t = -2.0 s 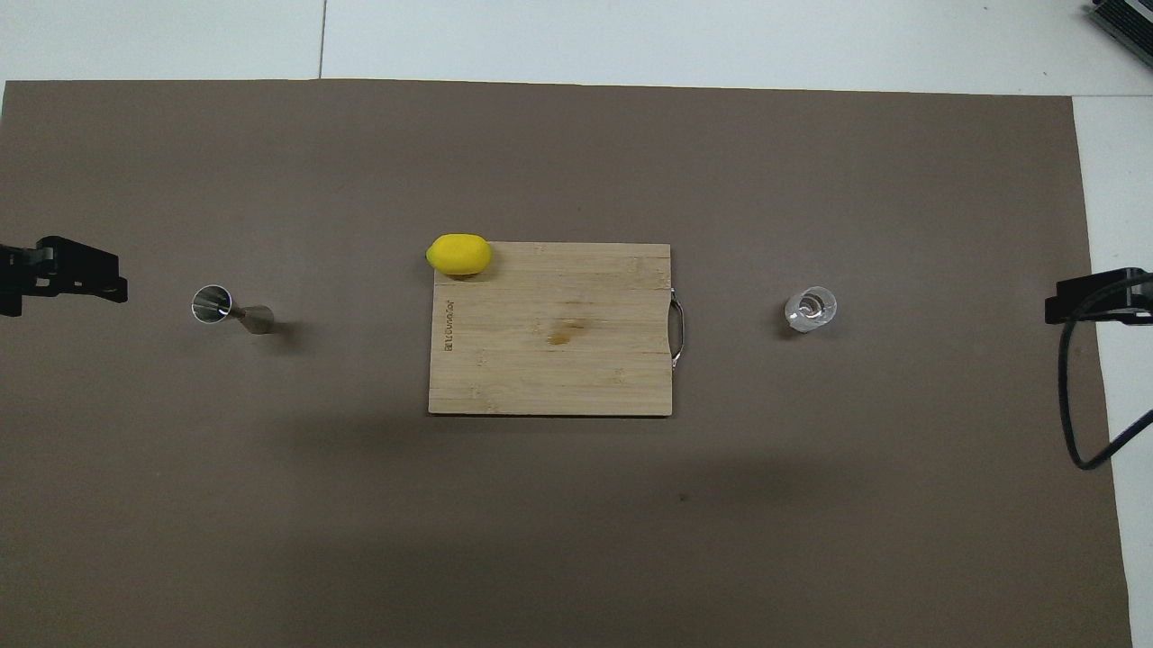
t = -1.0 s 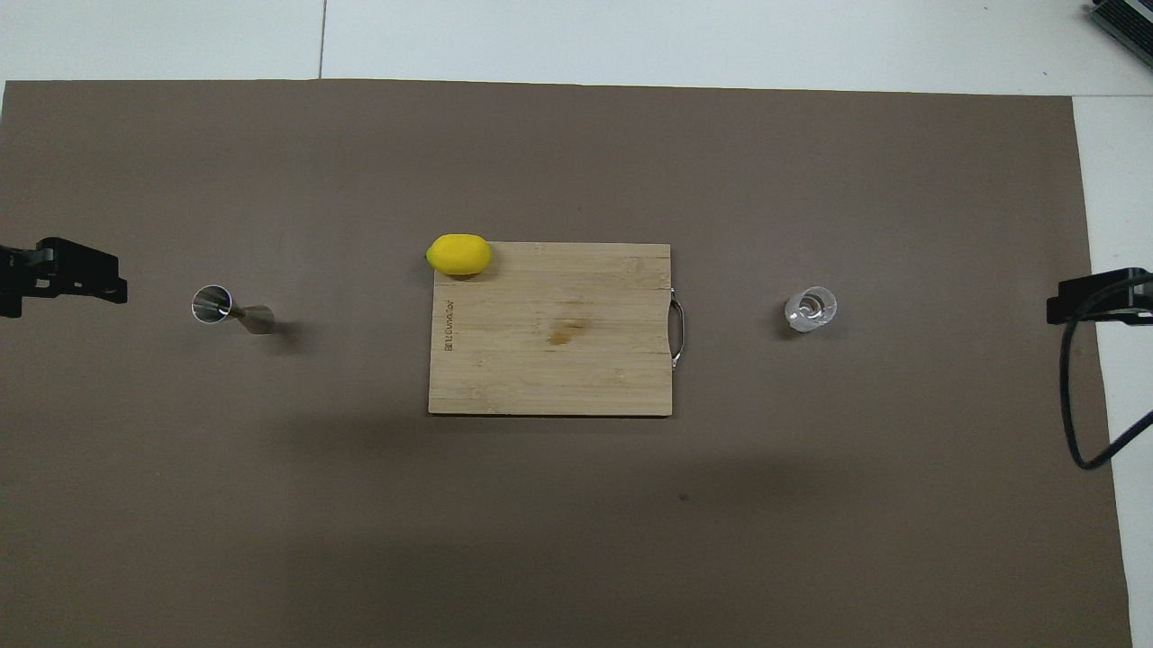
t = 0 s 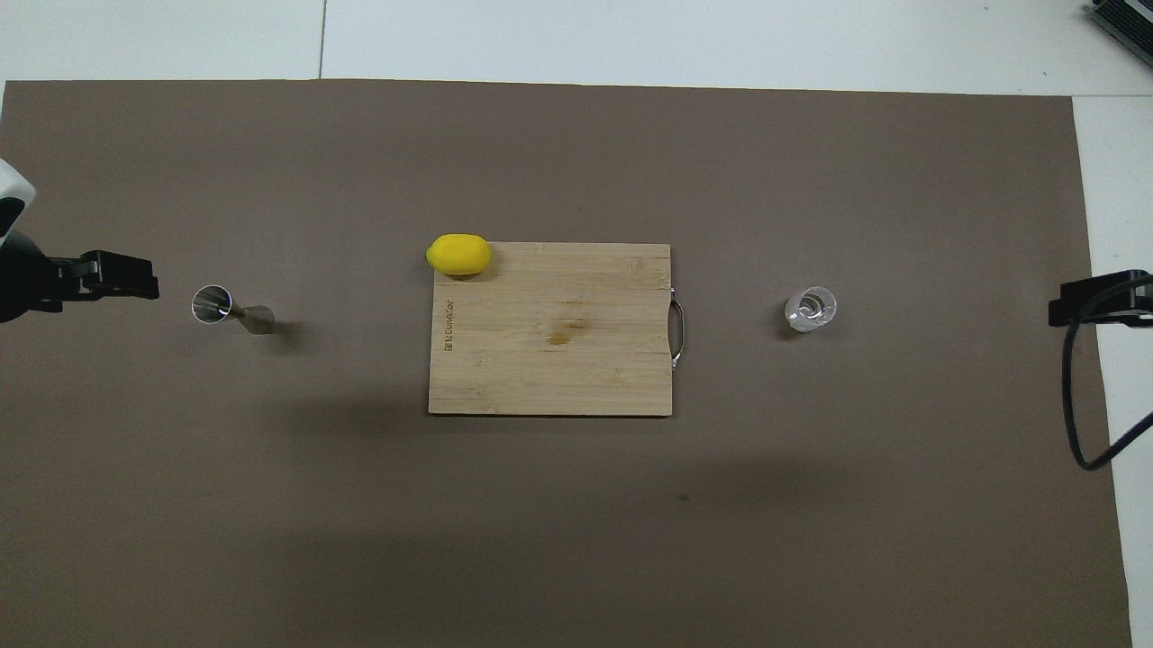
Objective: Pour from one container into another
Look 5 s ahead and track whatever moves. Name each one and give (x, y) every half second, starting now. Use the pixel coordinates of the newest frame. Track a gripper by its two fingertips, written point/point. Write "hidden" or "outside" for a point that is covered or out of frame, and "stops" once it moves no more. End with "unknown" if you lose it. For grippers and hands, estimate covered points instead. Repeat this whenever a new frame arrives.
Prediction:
robot's left gripper: (156, 289)/(67, 302) (215, 317)/(135, 326) (250, 327)/(170, 331) (249, 328)/(170, 332) (204, 317)/(142, 301) (166, 310)/(137, 263) (176, 315)/(173, 261) (186, 338)/(185, 278) (206, 333)/(202, 273) stops
robot's right gripper: outside/(1061, 314) outside/(1076, 319) (1049, 351)/(978, 318) (965, 321)/(929, 262) (899, 301)/(893, 235) (867, 318)/(866, 256) (835, 328)/(837, 269) (809, 323)/(814, 265) (806, 328)/(810, 270) (800, 340)/(803, 282) (794, 329)/(800, 272)

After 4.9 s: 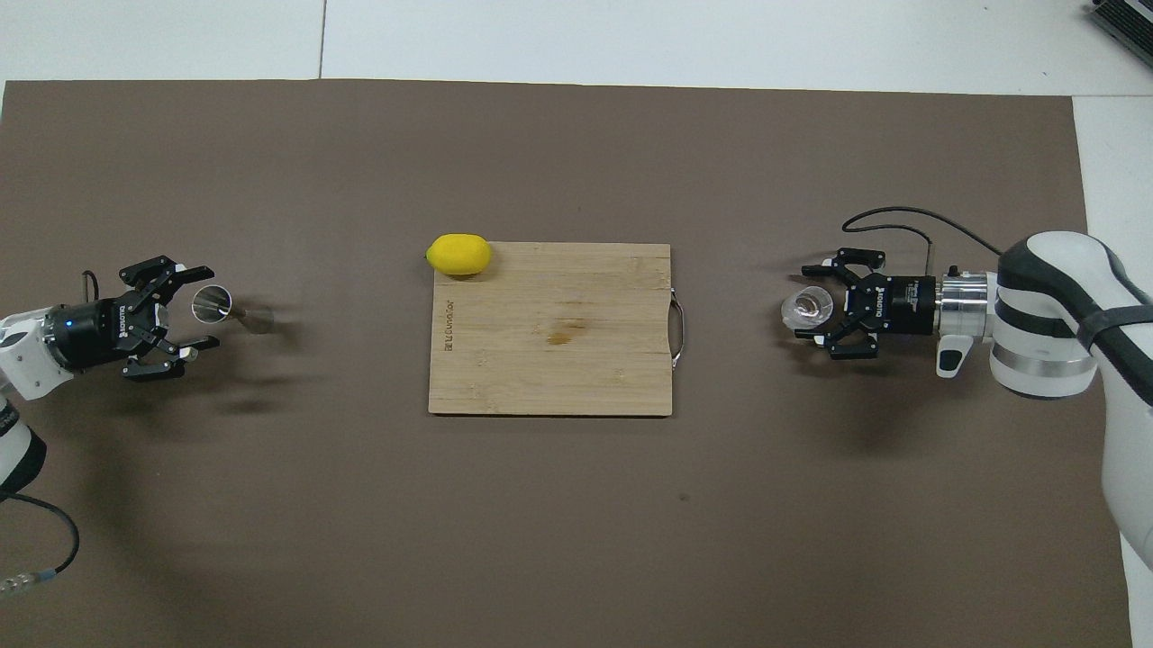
steel jigger: (227, 310) (227, 310) (227, 310) (227, 310) (227, 310) (228, 312) (228, 310) (235, 308) (273, 307) (338, 312) (411, 316)
small clear glass: (807, 308) (807, 302) (803, 302) (796, 298) (795, 288) (786, 284) (785, 275) (780, 267) (773, 264) stops
robot's left gripper: (213, 337)/(208, 273) (217, 339)/(210, 274) (223, 342)/(215, 277) (230, 342)/(223, 279) (227, 341)/(220, 281) (229, 335)/(224, 286) (230, 325)/(226, 291) (231, 318)/(229, 284) (281, 315)/(283, 279) (351, 330)/(353, 292) (451, 329)/(447, 292)
robot's right gripper: (795, 329)/(801, 272) (790, 323)/(795, 278) (785, 316)/(787, 284) (780, 319)/(776, 284) (785, 310)/(782, 275) (767, 306)/(765, 272) (768, 297)/(766, 261) (764, 287)/(762, 249) (752, 288)/(751, 251) stops

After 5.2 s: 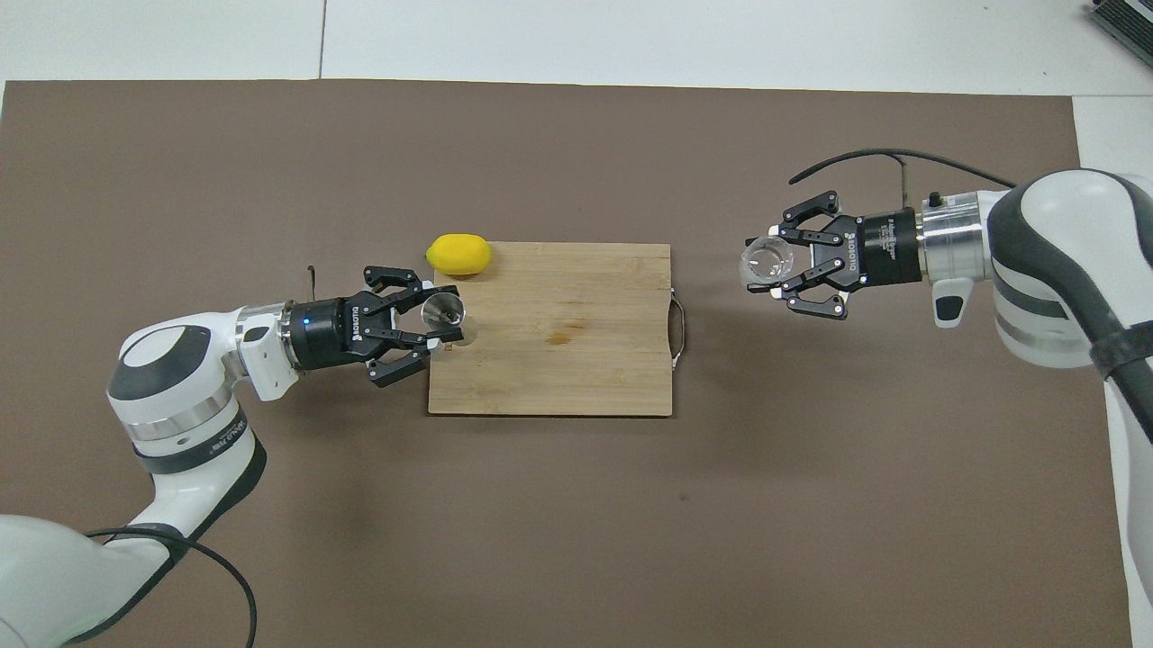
steel jigger: (443, 315) (541, 307) (580, 313) stops
small clear glass: (766, 263) (755, 266) (746, 266) (736, 267) (732, 270) (712, 275) (670, 286) (654, 285) (643, 291) (634, 298) (631, 290)
robot's left gripper: (489, 321)/(483, 284) (554, 308)/(542, 273) (606, 319)/(591, 286) (616, 321)/(600, 289) (614, 323)/(596, 285) (605, 338)/(575, 278) (550, 347)/(525, 287) (503, 358)/(481, 295) (395, 374)/(382, 306) (277, 406)/(273, 335) (168, 413)/(174, 339)
robot's right gripper: (746, 286)/(744, 248) (740, 293)/(737, 255) (729, 291)/(727, 253) (722, 290)/(722, 252) (717, 294)/(716, 257) (709, 297)/(708, 260) (665, 312)/(661, 274) (651, 310)/(648, 271) (643, 311)/(641, 273) (632, 324)/(629, 285) (633, 315)/(631, 277)

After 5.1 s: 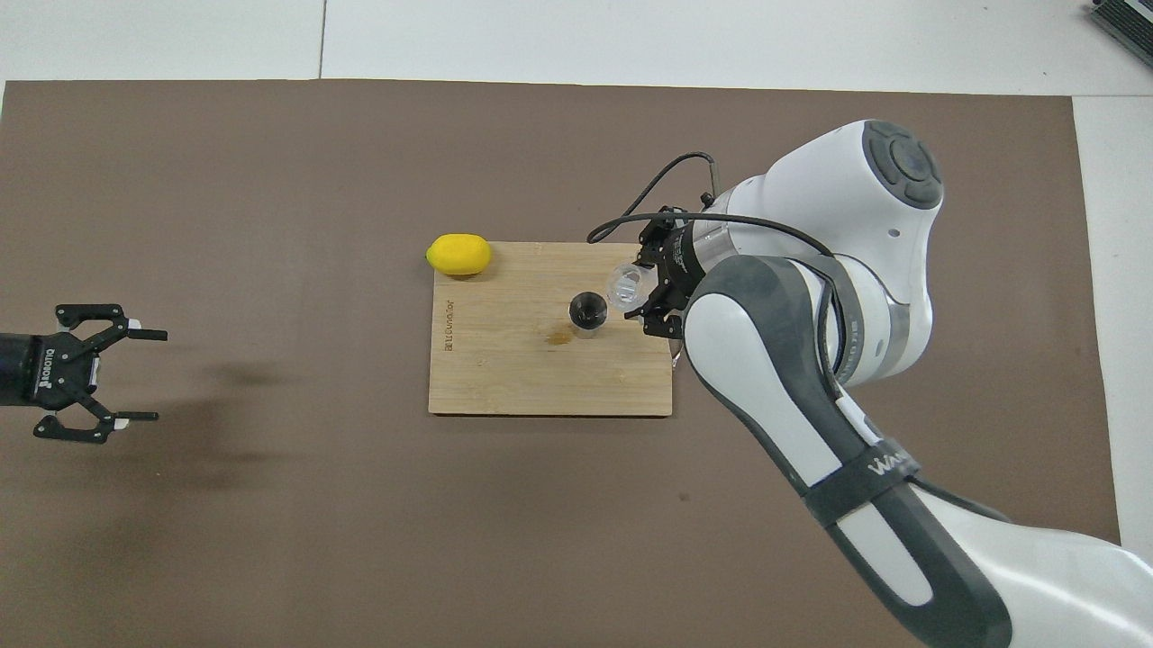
small clear glass: (631, 288) (628, 291) (622, 297) (615, 301) (613, 305) (614, 310) (608, 313) stops
robot's left gripper: (157, 412)/(165, 338) (89, 414)/(103, 338) (63, 421)/(74, 340) (124, 434)/(106, 353) (174, 469)/(121, 399) (192, 484)/(104, 455) (167, 465)/(65, 457) (96, 446)/outside (98, 423)/outside (129, 350)/(28, 353) (148, 336)/(52, 339)
robot's right gripper: (633, 313)/(631, 275) (629, 319)/(627, 280) (634, 316)/(633, 277) (625, 322)/(622, 283) (624, 330)/(620, 292) (631, 330)/(627, 291) (625, 334)/(620, 296) (620, 337)/(615, 299) (620, 335)/(617, 297) stops

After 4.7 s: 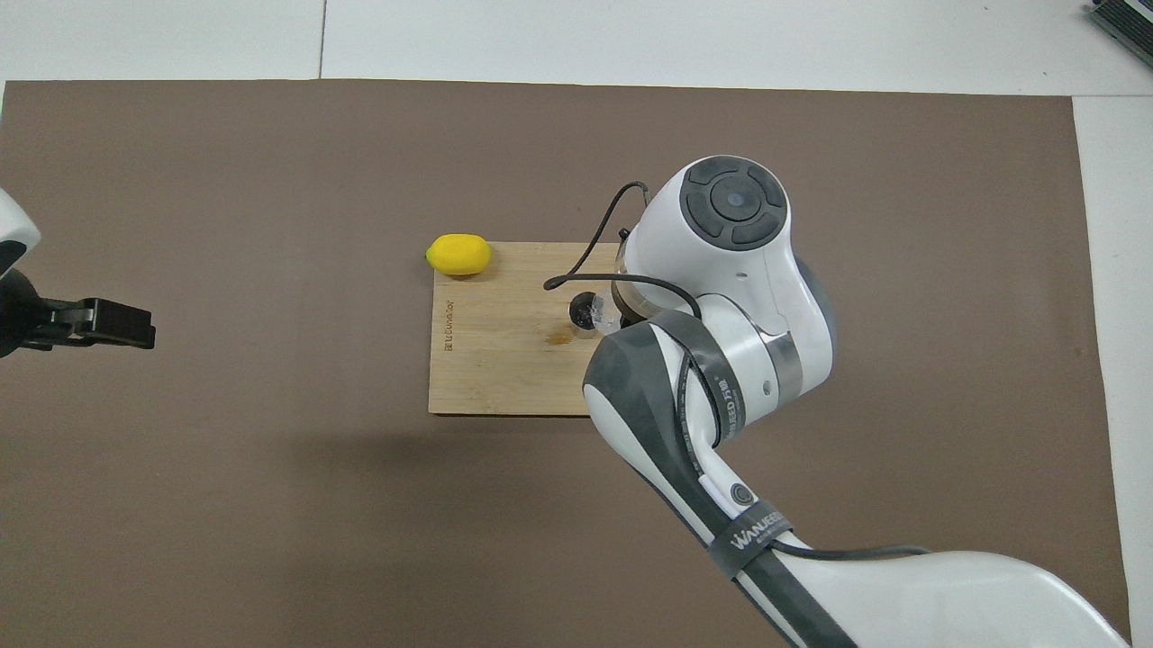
small clear glass: (609, 313) (601, 305) (617, 283) (692, 256) (755, 255) (781, 291) (806, 301) (816, 310) stops
robot's left gripper: (144, 336)/(48, 339) (148, 335)/(52, 339) (148, 335)/(53, 340) (167, 335)/(72, 338) (179, 327)/(84, 328) (180, 322)/(86, 324) (179, 322)/(85, 324) (181, 316)/(87, 317) (186, 315)/(94, 317) (175, 337)/(81, 340) (143, 346)/(42, 350)
robot's right gripper: (625, 332)/(622, 294) (618, 327)/(616, 288) (614, 315)/(612, 276) (673, 272)/(670, 233) (754, 275)/(754, 237) (760, 310)/(758, 275) (787, 315)/(788, 280) (800, 325)/(802, 292) stops

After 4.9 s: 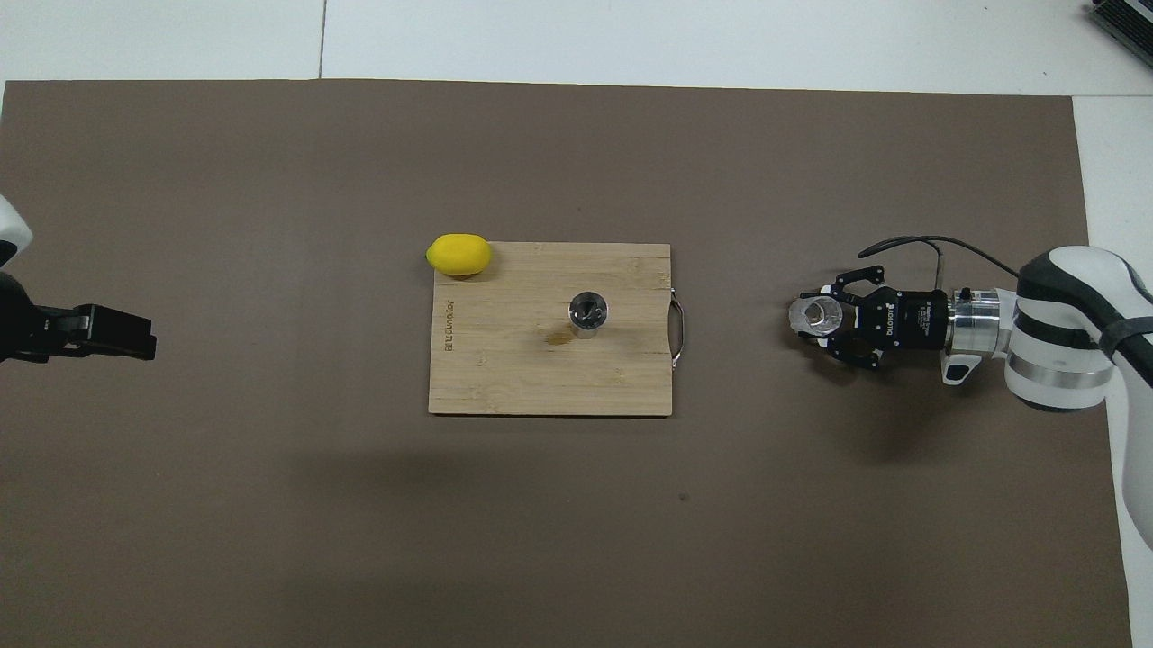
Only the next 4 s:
robot's right gripper: (797, 330)/(799, 297) (799, 347)/(799, 296) (808, 348)/(804, 284) (868, 343)/(851, 274) (938, 329)/(894, 267) (996, 296)/(920, 258) (1089, 337)/(989, 324) (1114, 332)/(1009, 323) outside/(1050, 336)

